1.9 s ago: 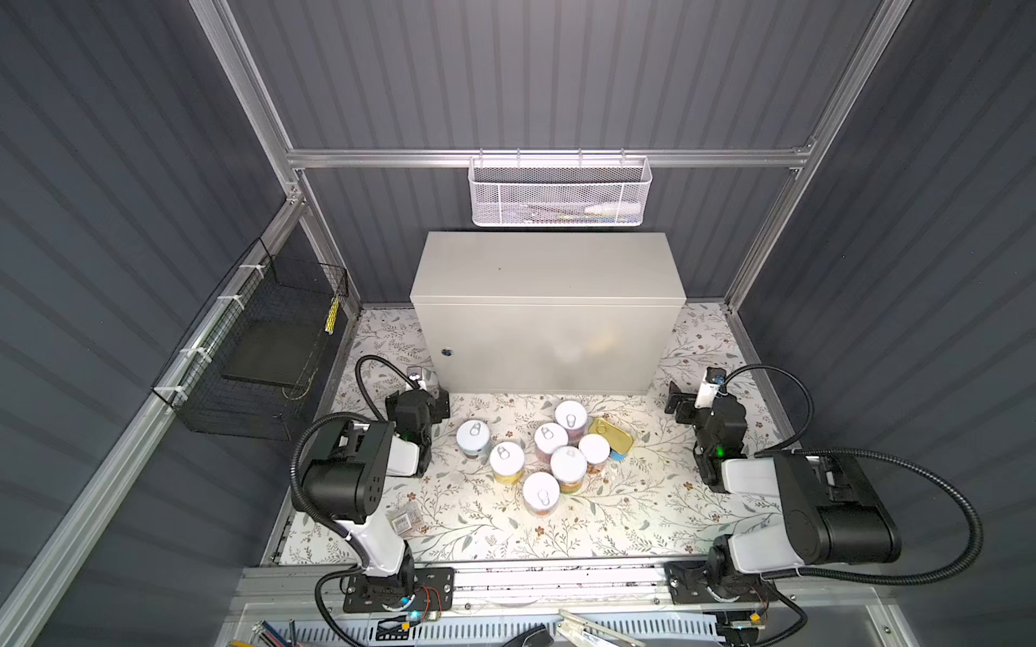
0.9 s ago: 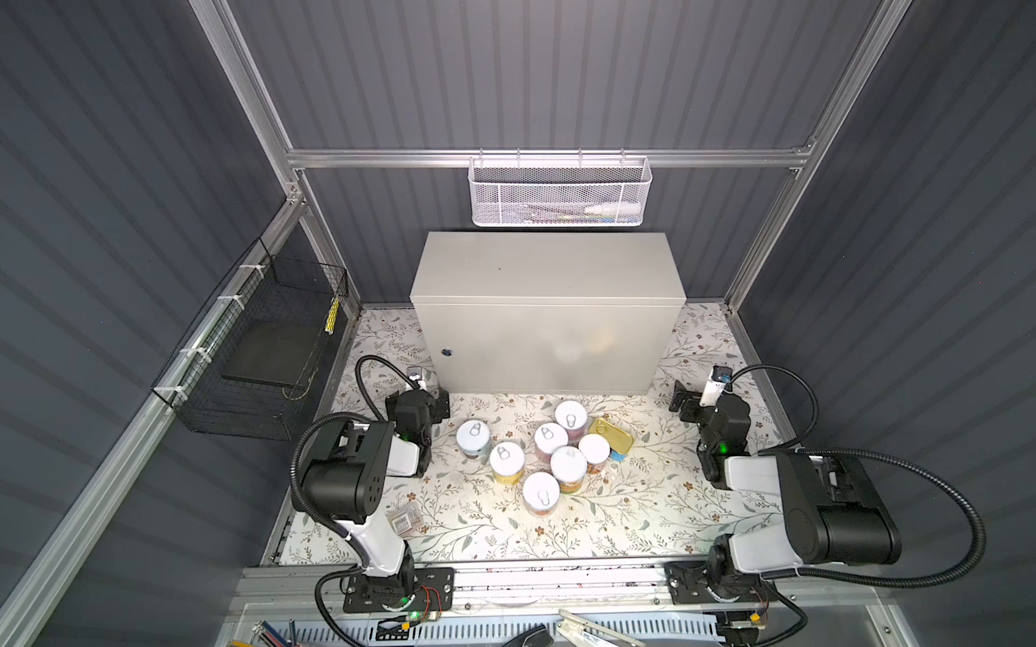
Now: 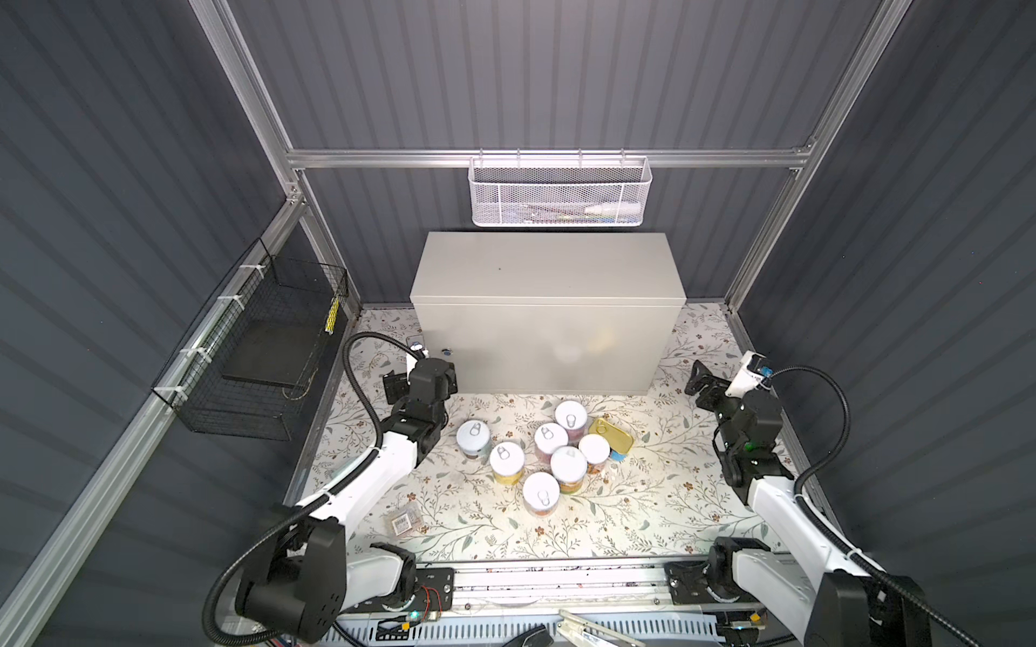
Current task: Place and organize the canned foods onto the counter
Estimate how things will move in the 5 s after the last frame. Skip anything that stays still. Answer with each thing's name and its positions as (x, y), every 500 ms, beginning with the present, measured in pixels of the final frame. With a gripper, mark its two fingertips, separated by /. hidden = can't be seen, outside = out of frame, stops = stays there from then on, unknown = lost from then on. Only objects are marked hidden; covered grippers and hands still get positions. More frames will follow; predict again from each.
yellow-orange can with plastic lid: (568, 469) (568, 469) (568, 469) hidden hidden hidden hidden hidden (583, 448) (590, 445) (594, 445)
robot's left gripper: (393, 373)/(437, 364) (398, 393)/(442, 385) (427, 407)/(470, 405) (430, 411)/(472, 410) (433, 412)/(475, 410) (435, 412)/(477, 411) (440, 412)/(481, 411) (449, 413)/(489, 414) (463, 411)/(502, 416) (496, 422)/(531, 439) (530, 444)/(559, 477)
robot's right gripper: (695, 362)/(734, 375) (633, 386)/(670, 382) (571, 480)/(608, 462) (549, 480)/(585, 466) (549, 473)/(582, 462) (546, 467)/(578, 457) (543, 464)/(575, 454) (552, 459)/(584, 451) (560, 444)/(592, 438) (580, 434)/(613, 429) (589, 438)/(620, 434)

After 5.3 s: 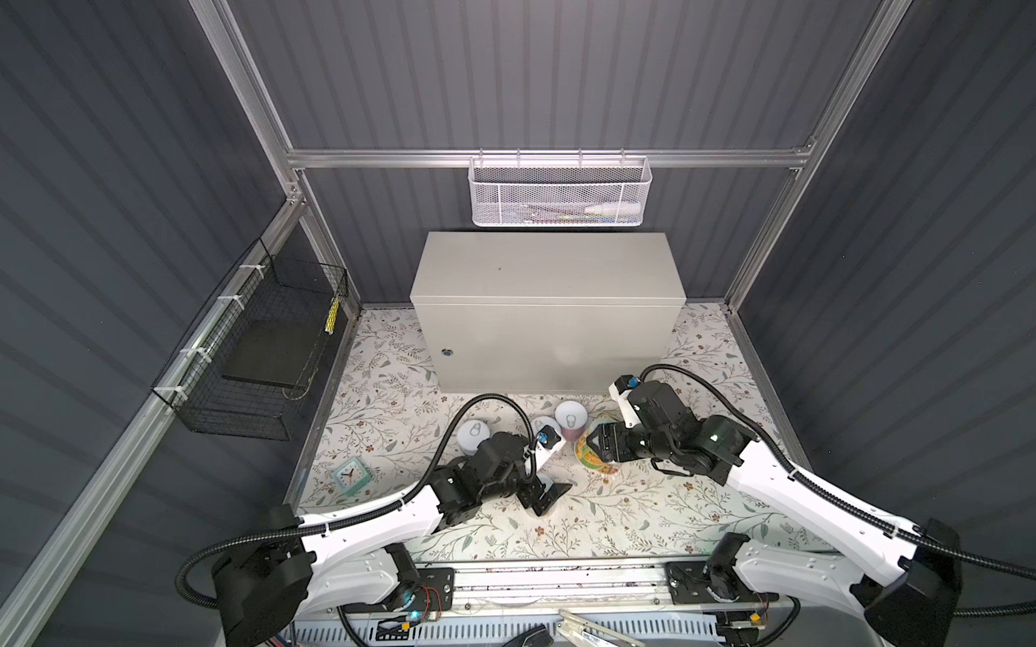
yellow-orange can with plastic lid: (594, 448) (589, 453) (588, 455) (586, 453) (579, 444) (574, 433) (578, 414) (585, 367) (567, 305) (538, 249) (493, 234)
robot's left gripper: (544, 449)/(570, 486) (569, 439)/(592, 477) (584, 441)/(603, 476) (587, 440)/(605, 469) (583, 435)/(604, 462) (564, 429)/(588, 452) (563, 403)/(591, 425) (563, 360)/(595, 382) (576, 305)/(611, 326) (511, 238)/(546, 249) (447, 228)/(481, 232)
robot's right gripper: (588, 441)/(618, 437) (582, 452)/(610, 447) (585, 452)/(609, 449) (584, 449)/(607, 448) (583, 442)/(607, 441) (598, 440)/(629, 440) (610, 437)/(645, 438) (615, 443)/(648, 444) (618, 443)/(649, 445) (616, 449)/(646, 449) (615, 454)/(646, 454)

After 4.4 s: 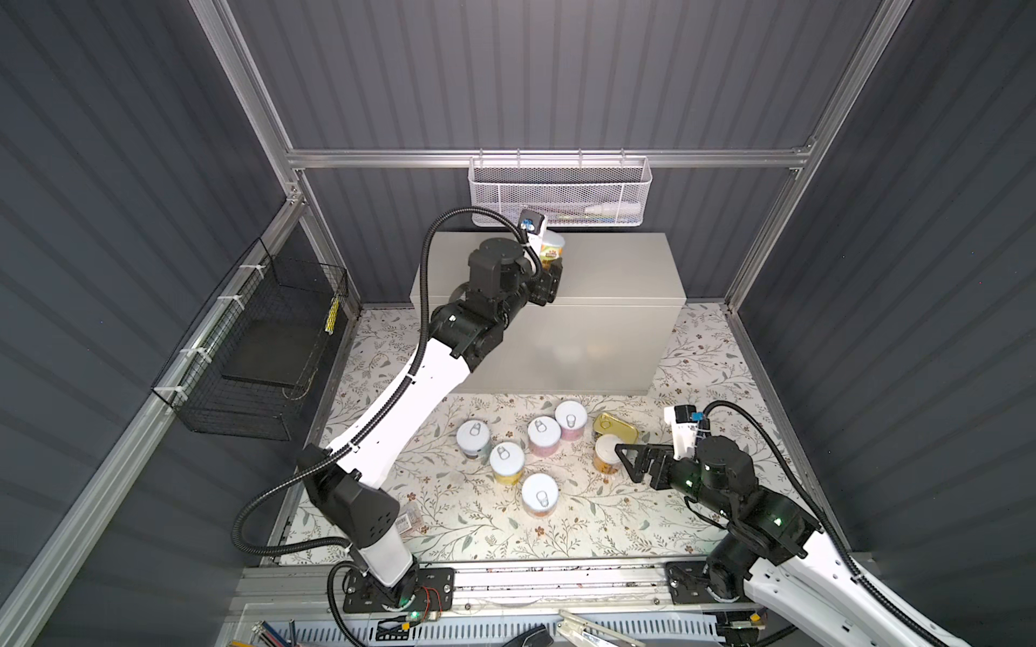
yellow-orange can with plastic lid: (547, 252) (502, 237) (466, 225) stops
robot's left gripper: (522, 248)/(559, 260) (457, 231)/(492, 236) (448, 220)/(481, 224) (439, 233)/(482, 235) (415, 239)/(462, 237) (392, 278)/(442, 273) (395, 344)/(443, 338) (418, 367)/(461, 366) (424, 377)/(467, 377) stops
robot's right gripper: (616, 447)/(646, 447) (615, 454)/(646, 453) (613, 455)/(645, 454) (619, 452)/(654, 451) (626, 455)/(660, 454) (622, 458)/(658, 454) (599, 457)/(635, 449) (565, 474)/(603, 462) (523, 488)/(562, 473) (524, 500)/(565, 483) (521, 502)/(561, 486)

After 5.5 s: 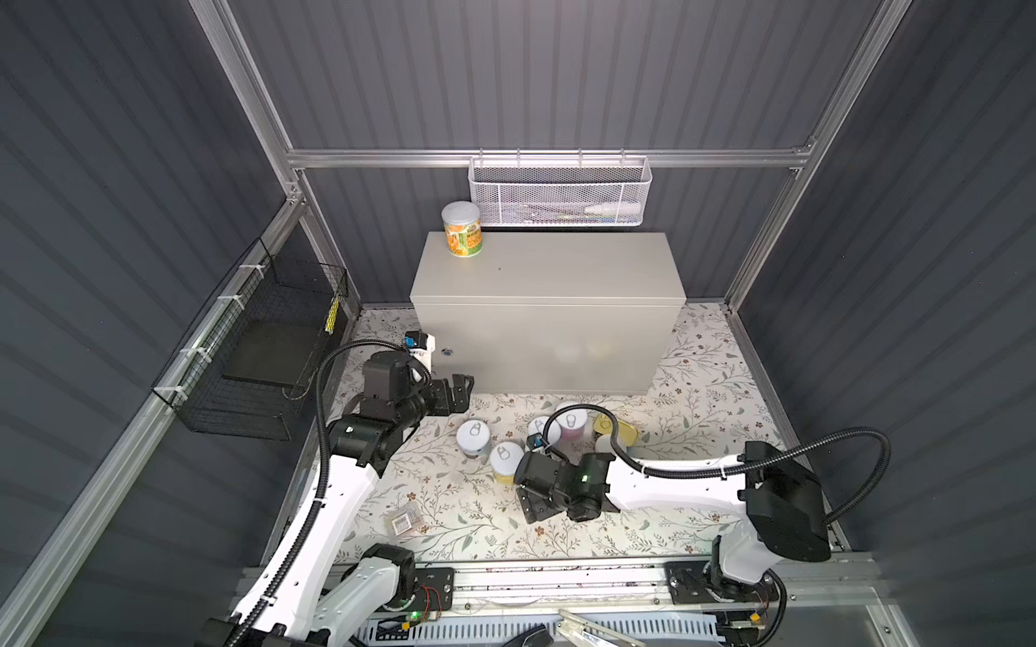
orange can with pull-tab lid: hidden hidden hidden hidden (583, 448) (604, 454) stops
robot's left gripper: (431, 380)/(472, 380) (431, 380)/(472, 380) (432, 381)/(473, 381) (434, 381)/(475, 381) (453, 385)/(489, 386) (490, 395)/(522, 406) (502, 403)/(535, 416) (517, 404)/(550, 422) (543, 425)/(569, 455) (557, 421)/(578, 457) (567, 430)/(583, 469)
robot's right gripper: (523, 502)/(558, 488) (526, 496)/(557, 483) (534, 488)/(565, 477) (542, 466)/(571, 458) (567, 450)/(596, 444) (596, 455)/(624, 451) (595, 458)/(620, 454) (595, 460)/(620, 456) (596, 461)/(619, 458) (591, 457)/(613, 455) (589, 452)/(610, 452)

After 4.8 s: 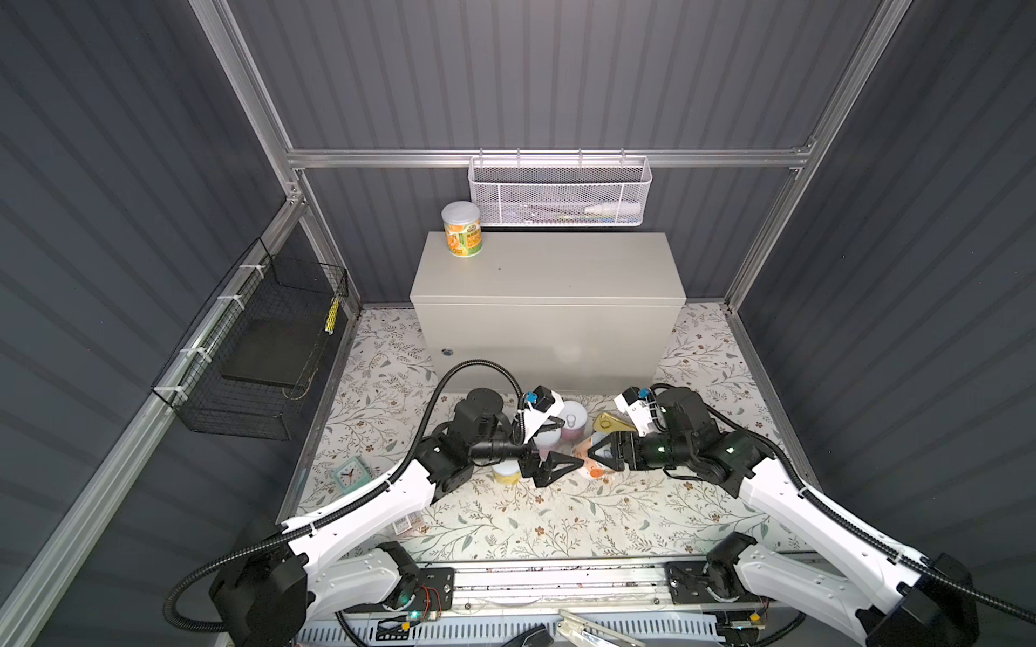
orange can with pull-tab lid: (597, 456) (593, 453) (590, 451) (587, 446) (586, 437) (579, 418) (566, 392) (531, 338) (499, 292) (469, 262) (463, 256)
robot's left gripper: (565, 425)/(582, 463) (569, 435)/(585, 474) (577, 435)/(593, 473) (586, 436)/(600, 469) (585, 432)/(599, 458) (573, 417)/(592, 440) (562, 381)/(587, 402) (529, 336)/(561, 352) (485, 283)/(521, 293) (447, 254)/(483, 259) (444, 250)/(478, 253)
robot's right gripper: (590, 454)/(610, 454) (588, 451)/(607, 452) (586, 448)/(604, 450) (583, 445)/(600, 448) (579, 436)/(597, 441) (581, 434)/(600, 440) (595, 442)/(617, 449) (608, 432)/(636, 434) (609, 432)/(640, 429) (606, 445)/(636, 441) (608, 447)/(637, 441)

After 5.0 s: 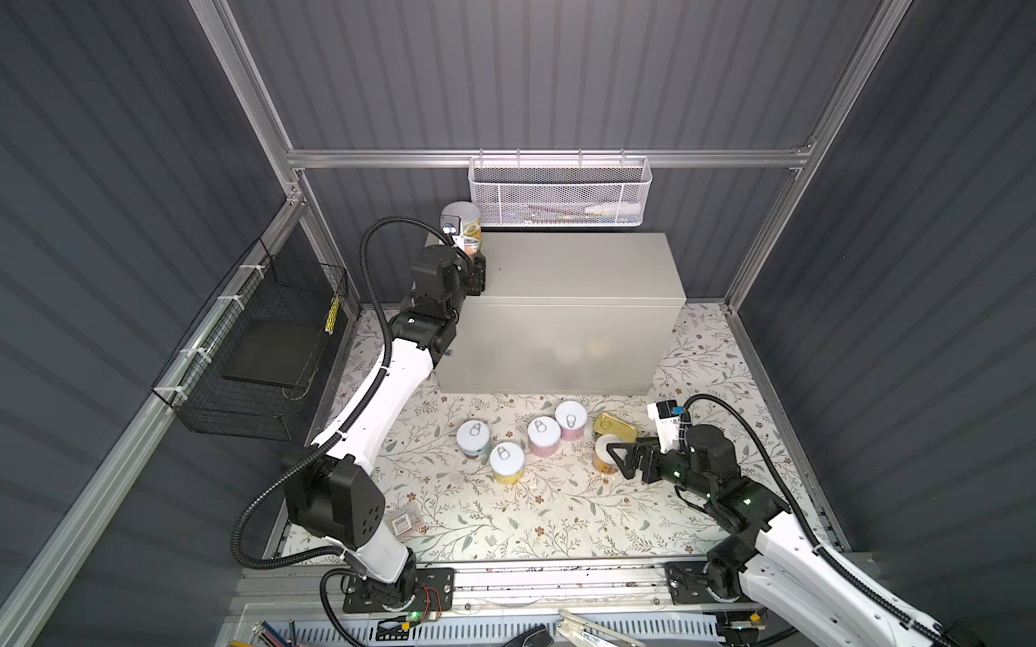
robot's left gripper: (444, 250)/(478, 253) (446, 255)/(492, 259) (421, 271)/(470, 271) (401, 315)/(451, 308) (428, 375)/(473, 372) (473, 418)/(515, 423) (471, 439)/(512, 441) (480, 455)/(519, 457) (488, 459)/(527, 461) (494, 458)/(532, 463) (498, 456)/(527, 461)
robot's right gripper: (608, 447)/(637, 441) (608, 448)/(637, 443) (609, 447)/(637, 443) (613, 460)/(640, 458) (619, 473)/(649, 476) (618, 475)/(650, 481) (617, 469)/(649, 474) (608, 468)/(640, 472) (597, 462)/(631, 465) stops

